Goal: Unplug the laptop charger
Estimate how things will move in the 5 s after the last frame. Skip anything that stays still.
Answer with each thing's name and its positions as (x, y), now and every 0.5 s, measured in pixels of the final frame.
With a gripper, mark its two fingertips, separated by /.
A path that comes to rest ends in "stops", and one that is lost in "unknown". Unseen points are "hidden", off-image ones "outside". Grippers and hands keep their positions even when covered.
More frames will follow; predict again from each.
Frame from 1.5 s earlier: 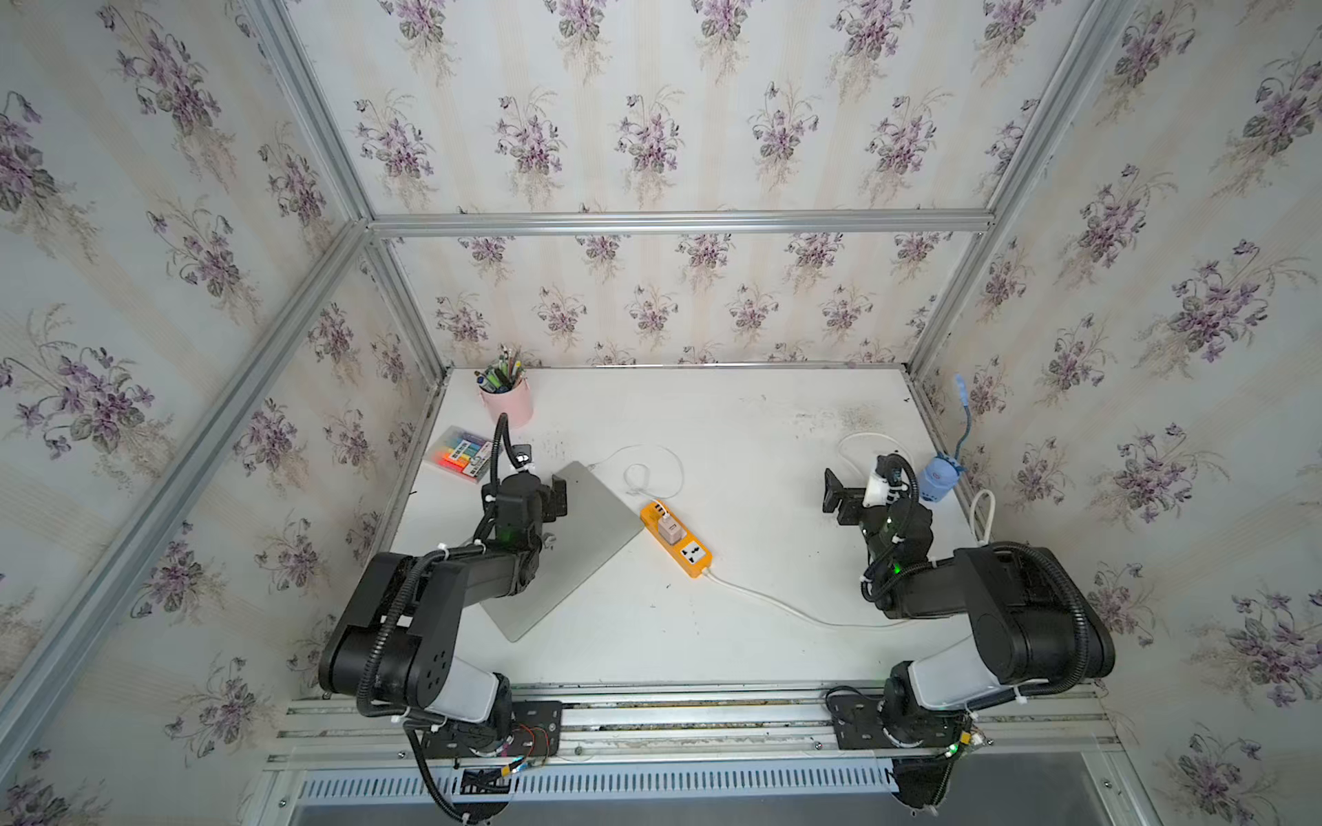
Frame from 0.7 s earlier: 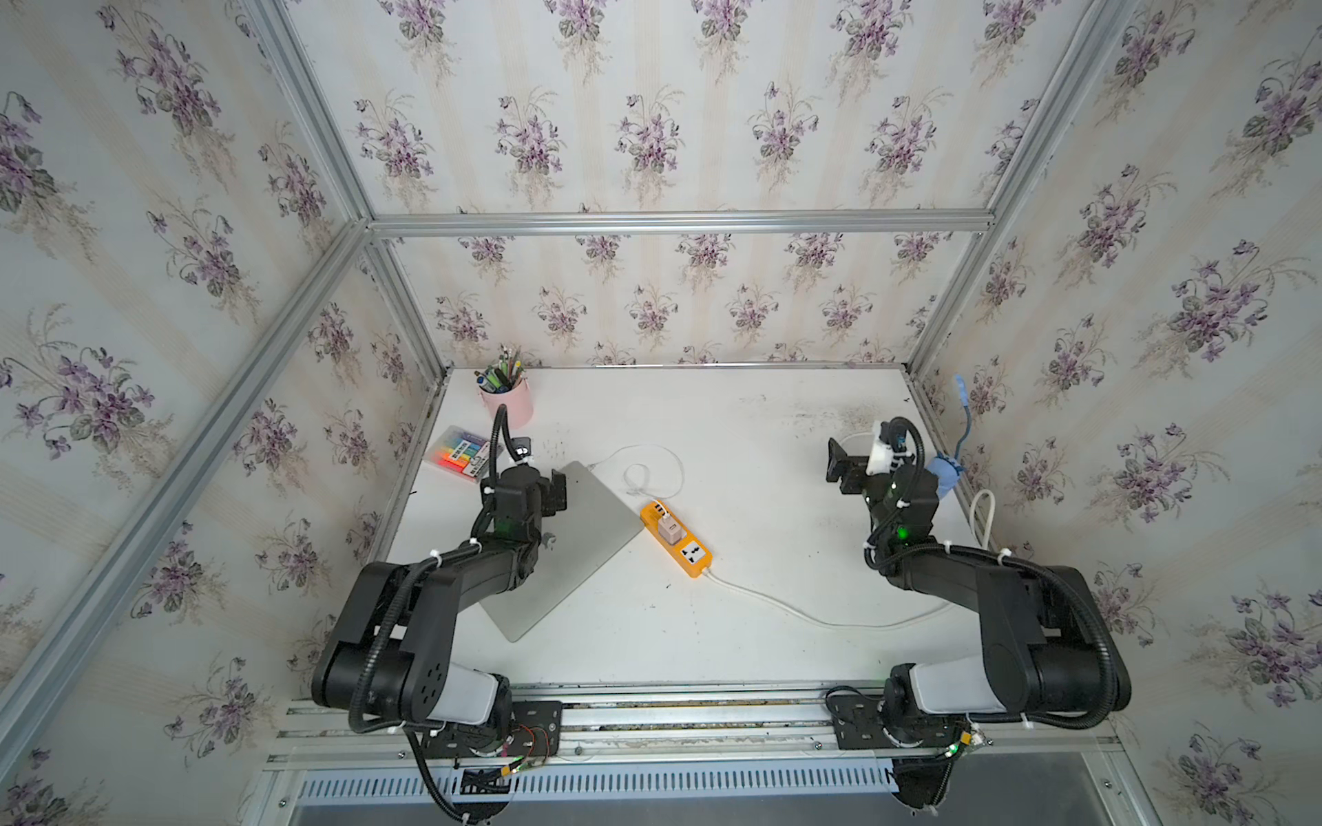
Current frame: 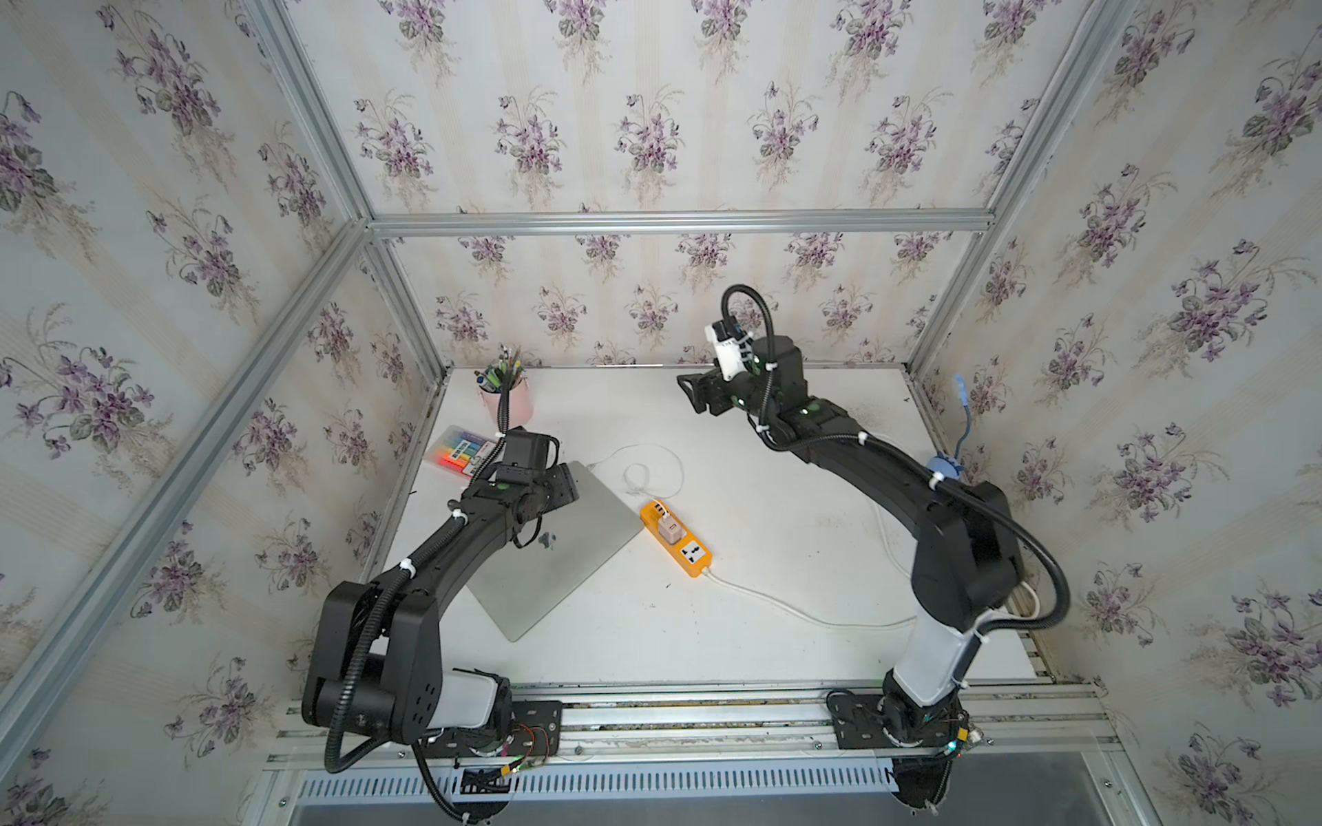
robot's left gripper: (534, 497)/(568, 483) (539, 535)/(562, 511) (568, 479)/(592, 468) (588, 436)/(599, 439) (584, 456)/(596, 463) (586, 460)/(596, 467) (588, 466)/(598, 472) stops
robot's right gripper: (681, 379)/(716, 362) (626, 416)/(630, 382) (632, 402)/(644, 376) (665, 476)/(702, 449) (632, 522)/(665, 491) (612, 530)/(644, 497) (612, 534)/(644, 501) (614, 539)/(645, 504) (614, 541)/(645, 506) (614, 544)/(645, 509) (596, 548)/(625, 514)

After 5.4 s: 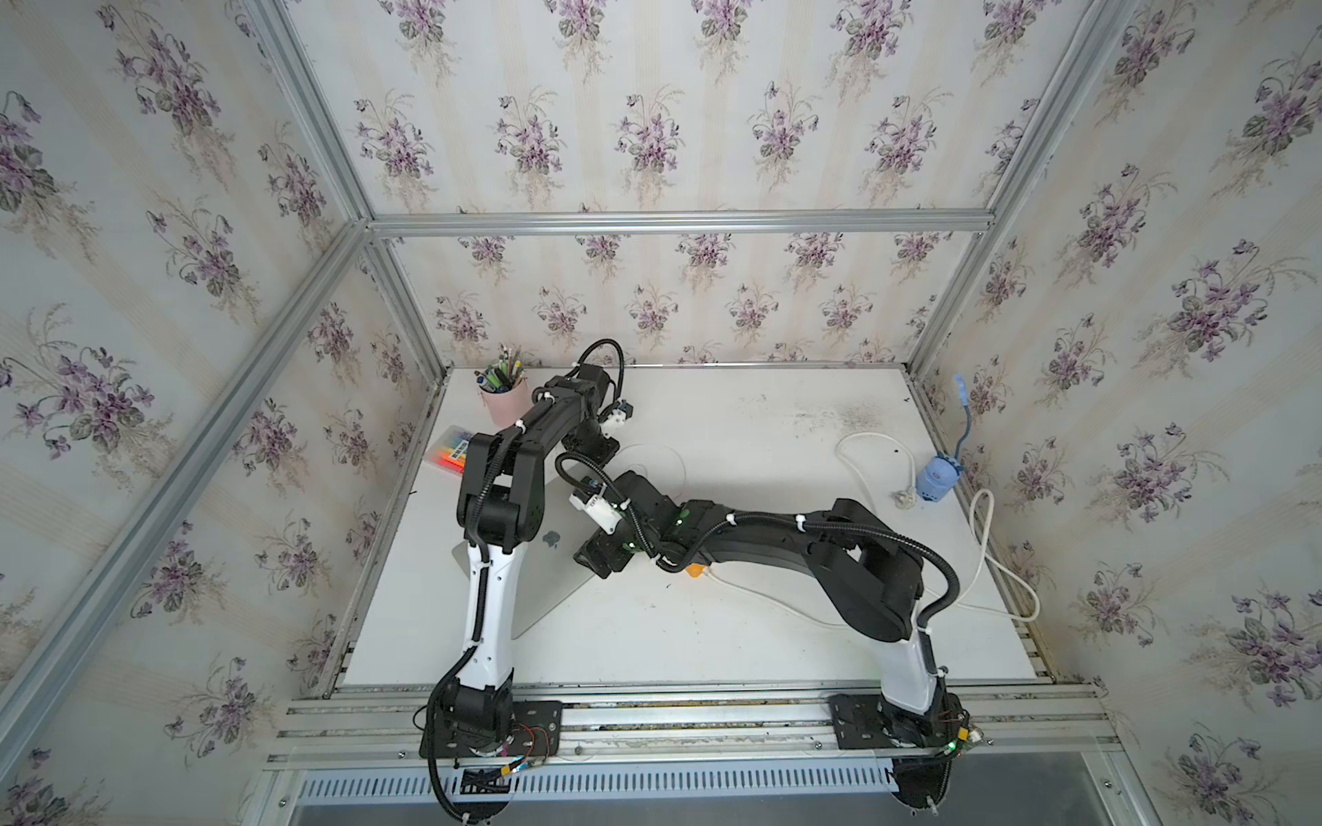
robot's left gripper: (600, 466)/(603, 468) (600, 465)/(603, 467) (604, 464)/(607, 466) (623, 458)/(626, 460) (622, 457)/(625, 459) (618, 453)/(620, 454) (617, 453)/(620, 455) (618, 454)/(620, 456) (620, 453)/(622, 455) (642, 433)/(644, 435) (643, 411)/(645, 413)
robot's right gripper: (577, 556)/(604, 525) (579, 551)/(602, 528) (570, 549)/(593, 527) (567, 548)/(590, 526) (567, 546)/(591, 525) (605, 513)/(632, 495) (607, 503)/(634, 487) stops

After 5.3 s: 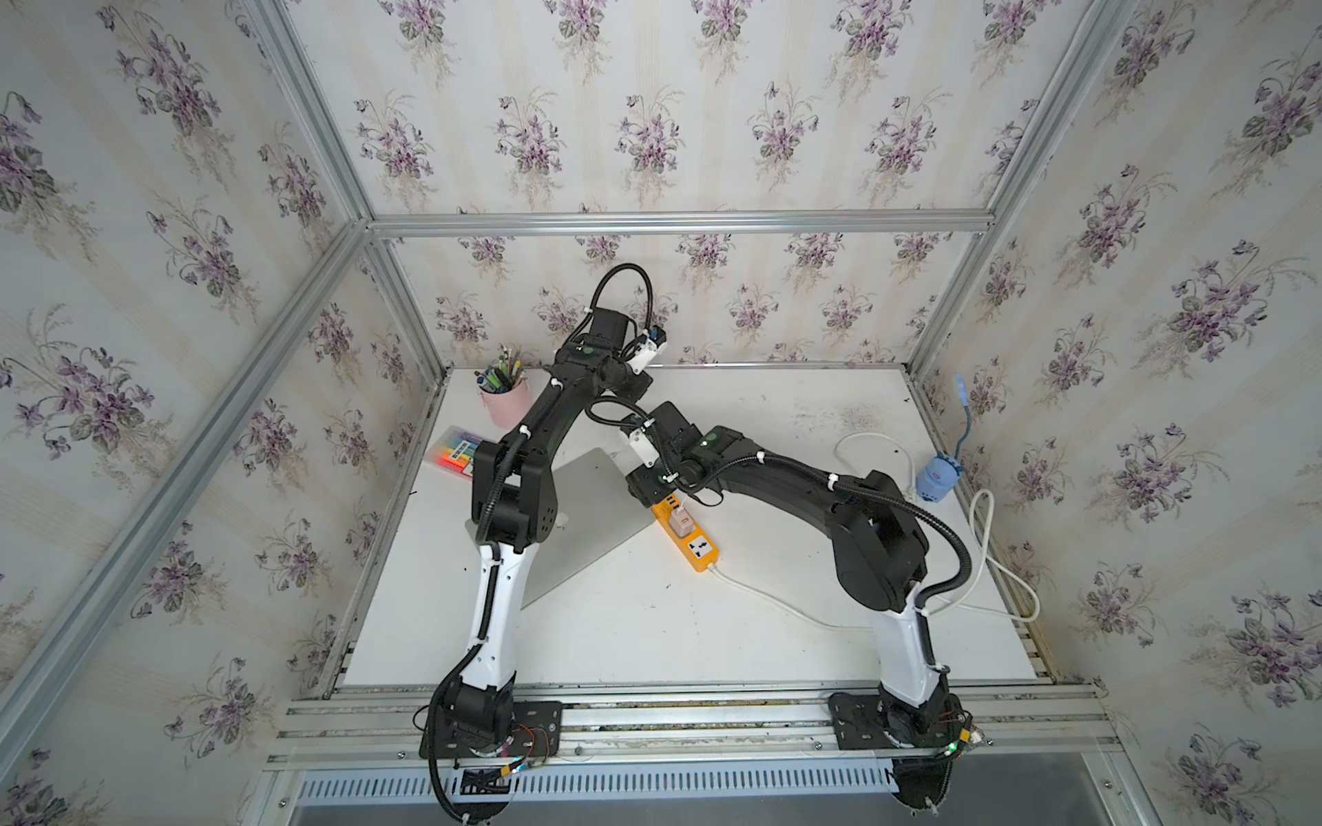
white charger cable: hidden hidden (659, 465) (659, 465) (659, 465) (659, 465) (659, 465) (659, 465) (666, 465) (687, 472) (695, 476)
robot's left gripper: (642, 383)/(644, 385) (683, 390)/(685, 392) (663, 403)/(673, 409) (613, 428)/(621, 436) (612, 443)/(619, 451) (610, 454)/(616, 460) (614, 455)/(617, 459) (624, 453)/(626, 455) (652, 440)/(654, 443) (708, 435)/(710, 438) (711, 429)/(729, 448)
robot's right gripper: (630, 491)/(656, 471) (627, 493)/(654, 471) (670, 480)/(701, 461) (652, 481)/(682, 463) (639, 496)/(669, 478) (640, 498)/(669, 480) (640, 499)/(670, 480) (639, 501)/(668, 482) (642, 501)/(672, 482) (713, 478)/(748, 464) (744, 487)/(781, 478)

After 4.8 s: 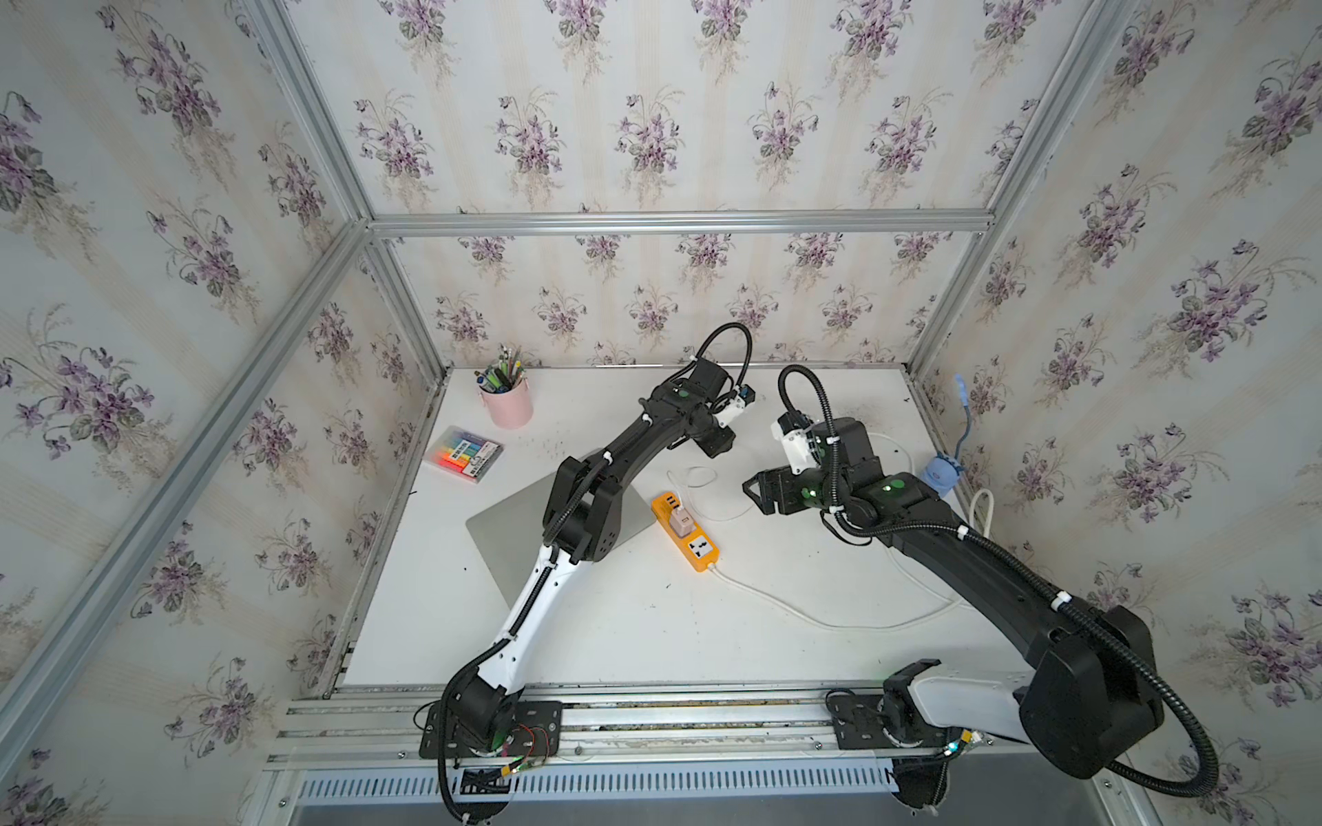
robot's left gripper: (718, 436)/(729, 447) (684, 403)/(717, 432) (630, 438)/(671, 465) (668, 394)/(706, 409) (673, 441)/(709, 445) (672, 437)/(708, 456) (680, 440)/(714, 456) (682, 446)/(712, 460) (680, 441)/(712, 455) (670, 433)/(703, 446) (682, 441)/(711, 450)
robot's right gripper: (745, 486)/(782, 477) (725, 492)/(760, 481) (669, 507)/(700, 490) (707, 486)/(744, 473) (719, 463)/(756, 455) (733, 478)/(767, 473) (723, 456)/(749, 451) (711, 445)/(732, 440) (714, 454)/(716, 453) (716, 453)/(732, 448) (699, 437)/(720, 428)

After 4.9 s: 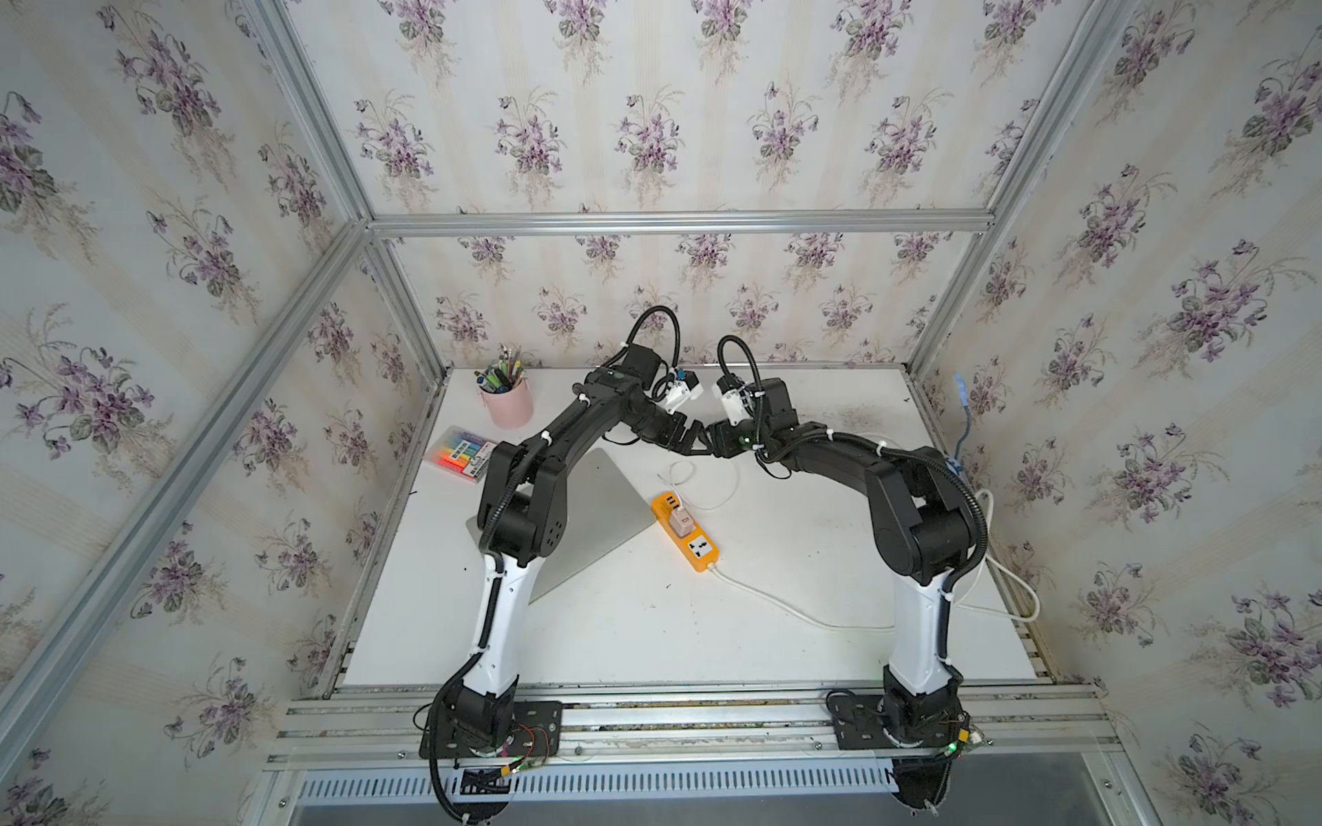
robot's left gripper: (681, 441)/(711, 451) (683, 438)/(713, 448) (681, 437)/(711, 447) (647, 413)/(685, 427) (627, 484)/(651, 492) (638, 524)/(661, 527) (649, 521)/(671, 520) (650, 521)/(675, 520) (654, 529)/(678, 527) (662, 529)/(686, 526) (658, 541)/(683, 537)
robot's right gripper: (700, 436)/(722, 427) (701, 449)/(722, 439) (706, 437)/(708, 436) (739, 442)/(745, 440) (735, 445)/(755, 437) (673, 496)/(693, 485) (674, 500)/(694, 489) (672, 501)/(677, 498) stops

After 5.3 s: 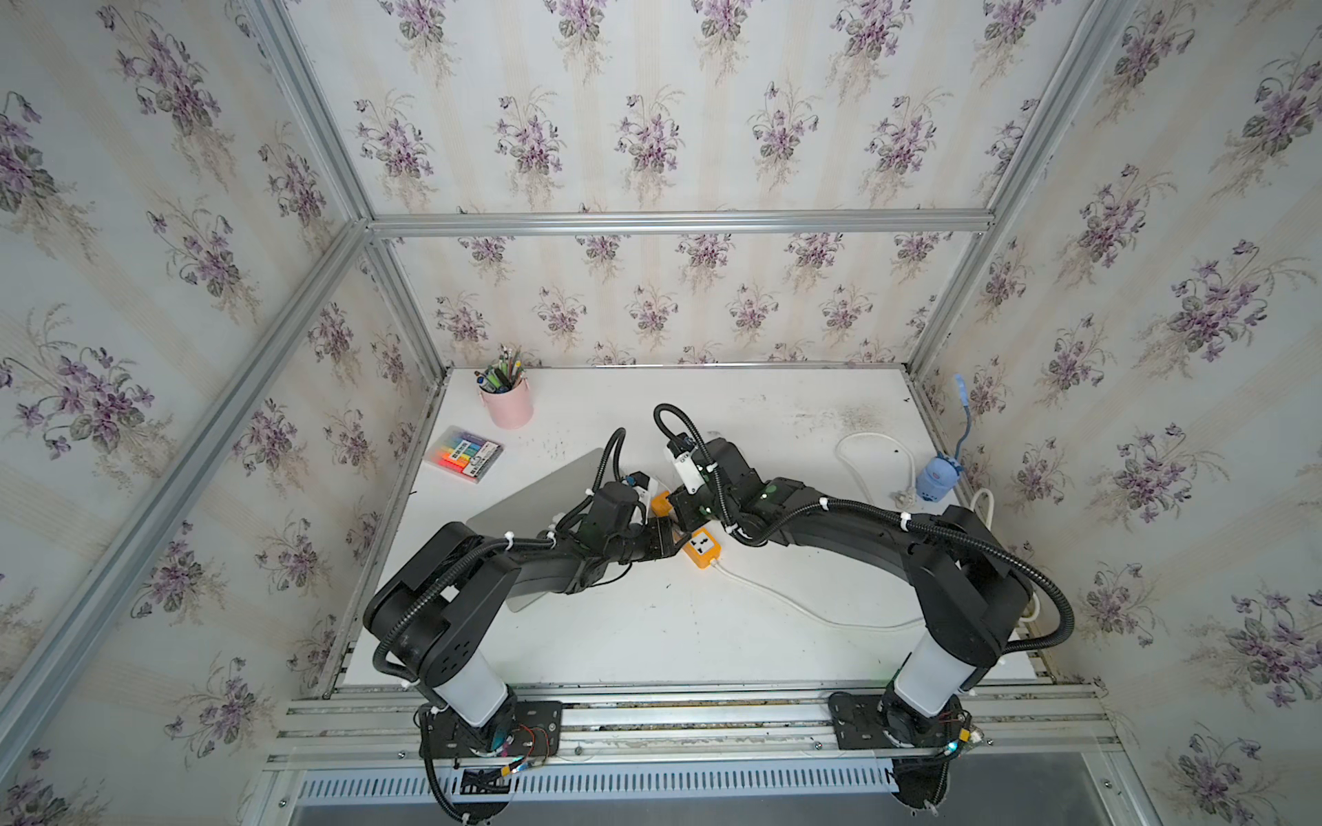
robot's left gripper: (671, 539)/(690, 535) (676, 532)/(689, 529) (672, 526)/(684, 522) (677, 519)/(684, 514) (673, 519)/(684, 514) (681, 520)/(691, 515) (681, 519)/(691, 513) (666, 518)/(683, 511) (660, 515)/(682, 510) (668, 489)/(671, 488) (679, 496)/(681, 495)
robot's right gripper: (671, 500)/(673, 499) (672, 499)/(674, 498) (673, 500)/(675, 499) (678, 495)/(680, 494) (678, 496)/(680, 495) (687, 492)/(688, 491) (685, 473)/(686, 473) (797, 456)/(798, 456) (786, 458)/(805, 458) (695, 486)/(721, 475) (676, 504)/(703, 490)

